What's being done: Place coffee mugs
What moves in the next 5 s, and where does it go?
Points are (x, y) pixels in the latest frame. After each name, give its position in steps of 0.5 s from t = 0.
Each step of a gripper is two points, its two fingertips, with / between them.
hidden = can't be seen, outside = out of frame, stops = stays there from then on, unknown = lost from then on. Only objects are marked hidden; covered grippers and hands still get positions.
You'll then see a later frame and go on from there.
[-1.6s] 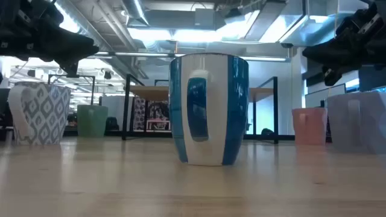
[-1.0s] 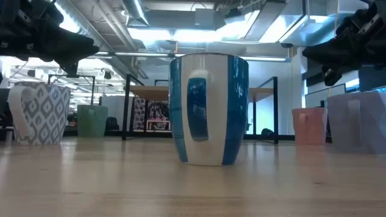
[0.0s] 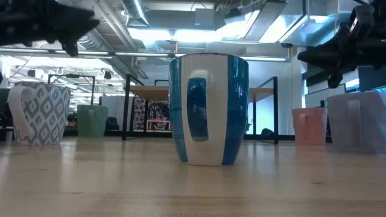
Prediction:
red and white striped mug: hidden hidden hidden hidden hidden hidden hidden hidden (200, 43) (172, 43) (164, 62)
robot's left gripper: (98, 19)/(94, 12) outside (144, 9)/(145, 1) (185, 56)/(189, 50) (183, 113)/(187, 111) (187, 114)/(190, 113) (203, 117)/(207, 115) (212, 111)/(214, 109) (216, 47)/(217, 45) (172, 28)/(173, 27) (162, 52)/(162, 52)

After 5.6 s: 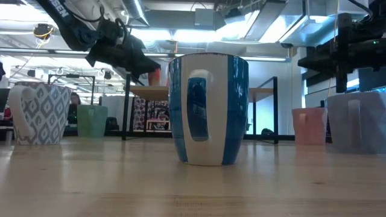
robot's left gripper: (160, 67)/(160, 66) (161, 71)/(161, 69) (159, 69)/(160, 66) (153, 69)/(154, 66) (148, 35)/(147, 30) (158, 12)/(157, 3) outside outside (145, 61)/(139, 42) (180, 91)/(179, 81) (194, 101)/(193, 91)
robot's right gripper: (298, 63)/(298, 64) (298, 63)/(298, 64) (298, 63)/(298, 64) (298, 63)/(298, 64) (298, 63)/(298, 64) (299, 53)/(298, 54) (304, 23)/(303, 24) (294, 3)/(294, 3) (294, 3)/(293, 3) (295, 11)/(295, 11) (295, 11)/(294, 12)

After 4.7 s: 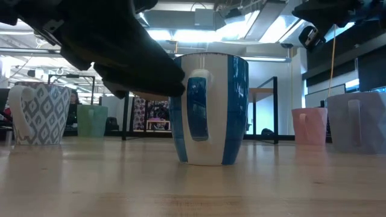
blue and white striped mug: (209, 108) (209, 108) (218, 108) (213, 111) (215, 112) (221, 112) (222, 113) stops
robot's left gripper: (185, 91)/(184, 81) (212, 103)/(213, 92) (233, 94)/(239, 83) (227, 101)/(236, 95) (246, 111)/(257, 106) (237, 92)/(247, 86) (200, 102)/(208, 97) (200, 101)/(209, 99) (199, 79)/(207, 76) (224, 101)/(236, 89) (229, 105)/(243, 96)
robot's right gripper: (295, 10)/(295, 11) (294, 11)/(294, 11) (294, 10)/(294, 11) (292, 12)/(292, 13) (289, 21)/(289, 22) (292, 48)/(292, 48) (269, 106)/(269, 106) (257, 100)/(257, 101) (260, 83)/(260, 84) (261, 94)/(260, 94) (259, 94)/(258, 95)

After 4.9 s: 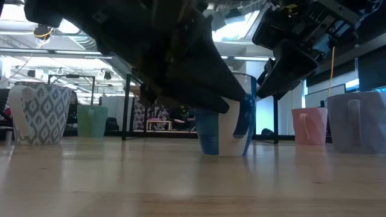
blue and white striped mug: (225, 114) (223, 114) (222, 115) (222, 115) (224, 114) (227, 113) (219, 63) (211, 48) (202, 44) (201, 48) (198, 62)
robot's left gripper: (230, 108)/(245, 98) (238, 118)/(254, 110) (235, 110)/(251, 105) (236, 110)/(252, 103) (236, 109)/(252, 103) (248, 114)/(256, 111) (258, 51)/(261, 48) outside (213, 16)/(214, 15) (216, 34)/(216, 33) (217, 52)/(218, 51)
robot's right gripper: (259, 95)/(259, 95) (254, 97)/(253, 97) (269, 93)/(268, 93) (262, 109)/(262, 110) (235, 92)/(235, 93) (234, 101)/(234, 101) outside outside (257, 15)/(257, 16) (253, 24)/(253, 25) (253, 30)/(253, 31)

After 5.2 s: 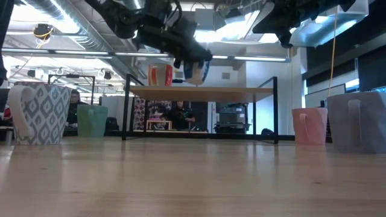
blue and white striped mug: (197, 69) (190, 72) (188, 75) (188, 75) (189, 75) (191, 75) (191, 75) (191, 75) (191, 75) (191, 75) (188, 76)
robot's left gripper: (212, 57)/(212, 56) (205, 65)/(206, 64) (205, 72)/(206, 71) (204, 73)/(205, 72) (202, 76)/(205, 74) (198, 78)/(202, 76) (194, 74)/(197, 72) (185, 59)/(189, 56) (157, 23)/(159, 19) (148, 19)/(150, 14) (149, 19)/(150, 15)
robot's right gripper: (253, 30)/(253, 30) (253, 29)/(253, 30) (252, 28)/(252, 28) (252, 26)/(252, 27) (252, 26)/(252, 27) (252, 26)/(252, 26) (253, 26)/(252, 26) (249, 34)/(249, 34) (215, 59)/(216, 60) (200, 77)/(200, 78) (199, 77)/(199, 77)

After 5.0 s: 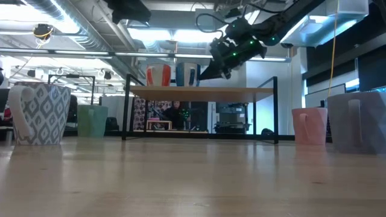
robot's left gripper: (149, 19)/(150, 15) (149, 19)/(150, 15) (149, 19)/(150, 15) (149, 19)/(150, 15) (149, 19)/(150, 15) (149, 19)/(150, 15) (163, 7)/(163, 2) (144, 13)/(144, 5) (74, 30)/(76, 21) (50, 59)/(55, 55) (38, 93)/(41, 92)
robot's right gripper: (199, 77)/(199, 77) (194, 81)/(194, 81) (189, 77)/(189, 77) (189, 76)/(189, 76) (188, 73)/(188, 73) (197, 64)/(198, 64) (253, 25)/(253, 25) (297, 30)/(297, 30) (347, 5)/(346, 7) (332, 13)/(331, 14) (322, 17)/(321, 18)

